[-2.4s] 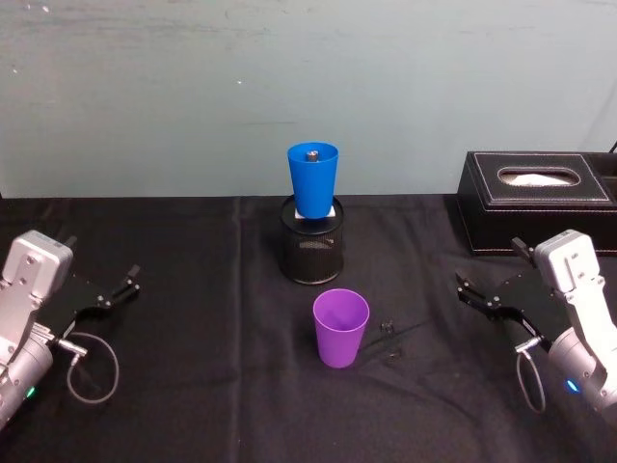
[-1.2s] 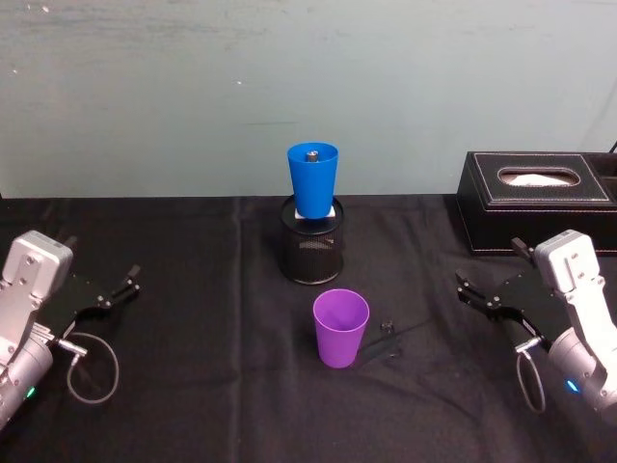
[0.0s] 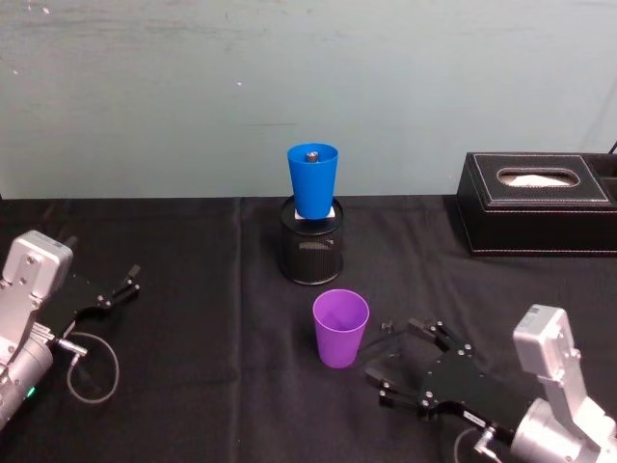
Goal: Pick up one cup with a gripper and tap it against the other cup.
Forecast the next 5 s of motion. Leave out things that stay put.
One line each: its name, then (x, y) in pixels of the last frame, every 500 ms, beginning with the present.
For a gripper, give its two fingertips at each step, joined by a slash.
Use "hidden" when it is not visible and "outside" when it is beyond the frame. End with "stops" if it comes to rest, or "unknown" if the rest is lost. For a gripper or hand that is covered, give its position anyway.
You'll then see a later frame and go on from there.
purple cup: (340, 327) (340, 327) (340, 327) (340, 325) (341, 324) (341, 318) (342, 304) (339, 274) (331, 240) (328, 232) (328, 231)
robot's right gripper: (371, 374)/(411, 326) (340, 353)/(382, 312) (323, 336)/(366, 298) (314, 328)/(357, 292) (312, 326)/(356, 290) (315, 322)/(351, 293) (316, 310)/(349, 282) (312, 268)/(347, 241) (303, 236)/(339, 208) (300, 227)/(336, 199) (300, 226)/(336, 199)

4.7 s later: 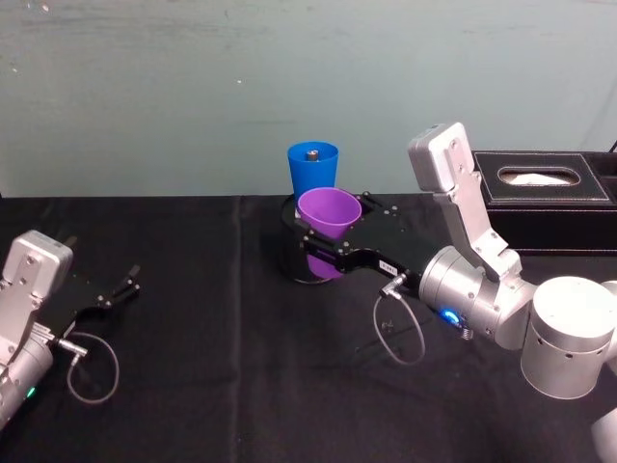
purple cup: (328, 231) (328, 231) (328, 231) (328, 231) (328, 231) (328, 231) (328, 231) (328, 231) (328, 231) (324, 229) (314, 220)
robot's right gripper: (300, 227)/(336, 199) (300, 226)/(336, 199) (300, 226)/(336, 199) (300, 227)/(336, 199) (300, 227)/(336, 199) (300, 227)/(336, 199) (300, 227)/(336, 199) (300, 227)/(336, 199) (300, 227)/(336, 199) (300, 227)/(336, 199) (284, 219)/(320, 193)

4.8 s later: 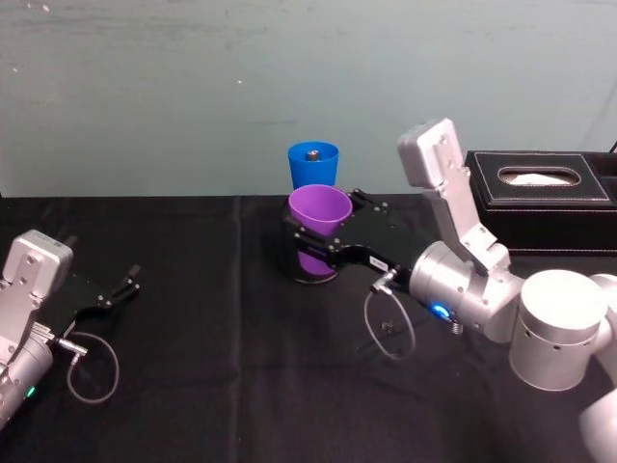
purple cup: (319, 227) (306, 210) (311, 194) (311, 184) (313, 180) (314, 176) stops
robot's right gripper: (291, 224)/(327, 197) (278, 205)/(314, 181) (285, 187)/(321, 167) (285, 175)/(322, 156) (286, 173)/(323, 154) (288, 168)/(326, 151) stops

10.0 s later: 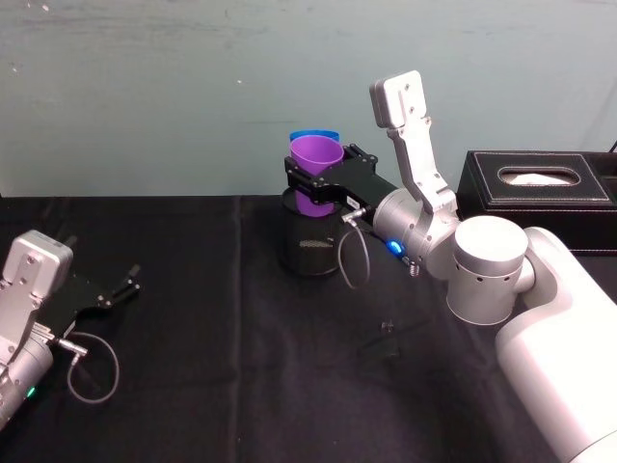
purple cup: (316, 174) (316, 174) (319, 190) (325, 216) (330, 243) (335, 278) (335, 314) (335, 325) stops
robot's right gripper: (290, 165)/(327, 148) (290, 165)/(327, 148) (290, 165)/(327, 149) (297, 188)/(335, 170) (302, 230)/(339, 207) (309, 278)/(344, 251) (307, 315)/(342, 285) (308, 324)/(343, 294) stops

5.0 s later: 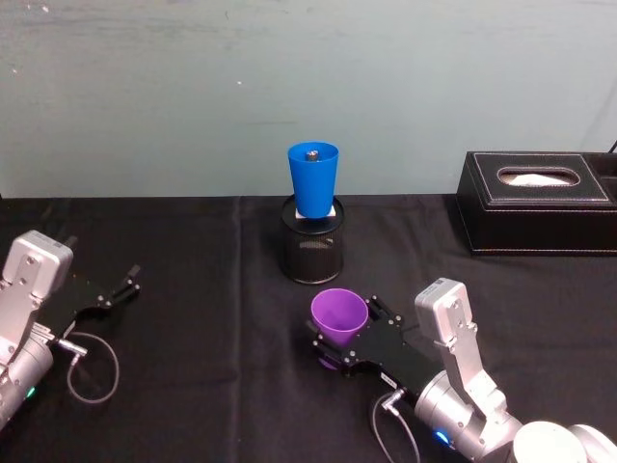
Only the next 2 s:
robot's right gripper: (310, 325)/(347, 297) (306, 323)/(353, 287) (346, 265)/(399, 241) (405, 265)/(462, 259) (405, 265)/(462, 259)

